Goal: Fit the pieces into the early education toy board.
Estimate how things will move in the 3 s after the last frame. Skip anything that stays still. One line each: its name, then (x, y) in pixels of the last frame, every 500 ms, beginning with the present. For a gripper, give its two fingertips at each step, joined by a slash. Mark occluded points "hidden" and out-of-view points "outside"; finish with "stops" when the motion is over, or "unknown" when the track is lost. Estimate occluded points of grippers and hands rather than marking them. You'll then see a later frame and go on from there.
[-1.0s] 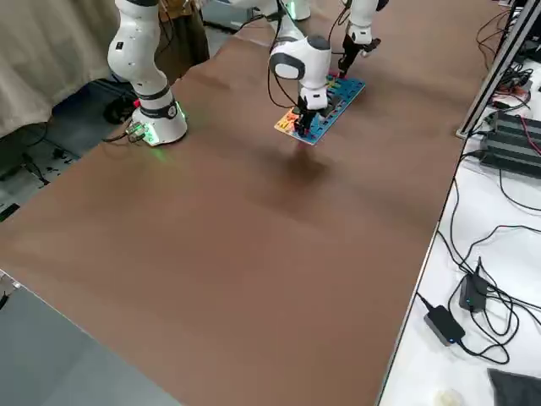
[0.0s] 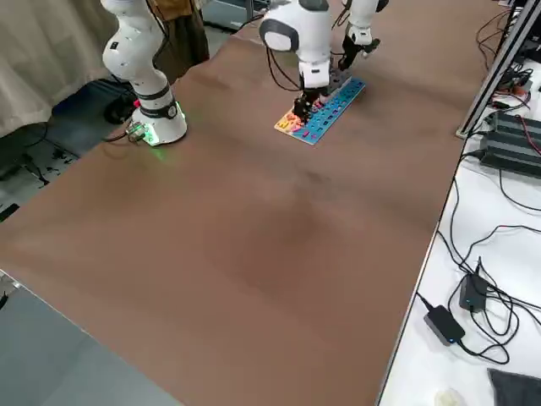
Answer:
left gripper: (303, 123)/(306, 119) (302, 108)/(312, 97) (302, 92)/(319, 75) (302, 81)/(324, 57) (301, 85)/(323, 61) (300, 88)/(322, 65) (300, 90)/(321, 68)

